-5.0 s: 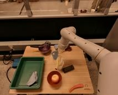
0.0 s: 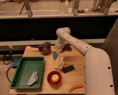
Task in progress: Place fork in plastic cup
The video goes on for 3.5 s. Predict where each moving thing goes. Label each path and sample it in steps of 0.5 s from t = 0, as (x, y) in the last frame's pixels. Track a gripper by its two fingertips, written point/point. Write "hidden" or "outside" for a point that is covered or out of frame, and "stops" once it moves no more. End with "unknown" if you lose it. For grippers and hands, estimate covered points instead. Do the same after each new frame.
robot's right gripper: (57, 53)/(57, 53) (57, 53)/(57, 53) (57, 53)/(57, 53) (56, 53)/(56, 53) (54, 54)/(53, 53) (54, 56)/(53, 53) (56, 58)/(51, 50) (55, 58)/(50, 50)

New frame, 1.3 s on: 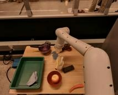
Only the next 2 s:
robot's right gripper: (57, 53)/(56, 53) (54, 53)/(54, 53) (54, 55)/(53, 53) (55, 58)/(52, 51) (55, 58)/(50, 50)

